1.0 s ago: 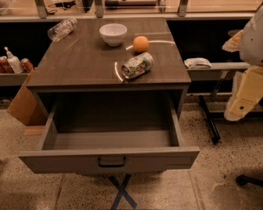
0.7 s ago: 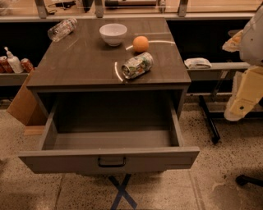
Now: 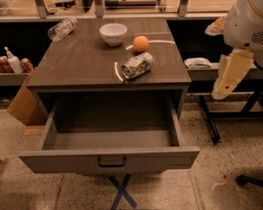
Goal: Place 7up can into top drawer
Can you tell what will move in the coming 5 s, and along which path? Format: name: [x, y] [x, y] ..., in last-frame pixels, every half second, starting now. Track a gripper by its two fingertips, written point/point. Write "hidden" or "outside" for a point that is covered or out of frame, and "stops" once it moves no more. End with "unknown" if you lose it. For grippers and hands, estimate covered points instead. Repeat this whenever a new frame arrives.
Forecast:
robot gripper: [206, 32]/[217, 97] [188, 25]/[203, 86] [185, 24]/[201, 84] [174, 29]/[190, 83] [160, 33]/[178, 84] [152, 35]/[171, 82] [144, 37]/[164, 81] [137, 39]/[158, 81] [134, 42]/[154, 82] [134, 53]/[149, 81] [136, 59]/[145, 77]

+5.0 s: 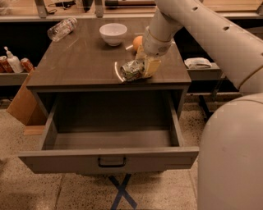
green and silver 7up can: [136, 69] [141, 73] [145, 77] [141, 86] [138, 100] [138, 105] [138, 110] [138, 114] [137, 118] [140, 123] [143, 128]
robot gripper: [136, 59]/[145, 77] [141, 64]/[150, 82] [146, 68]/[155, 87] [142, 77]/[151, 95] [141, 92]/[148, 110] [141, 97]/[147, 115] [141, 103]/[147, 119] [140, 107]/[144, 123] [140, 112]/[141, 127] [139, 115]/[138, 131] [139, 117]/[136, 134]

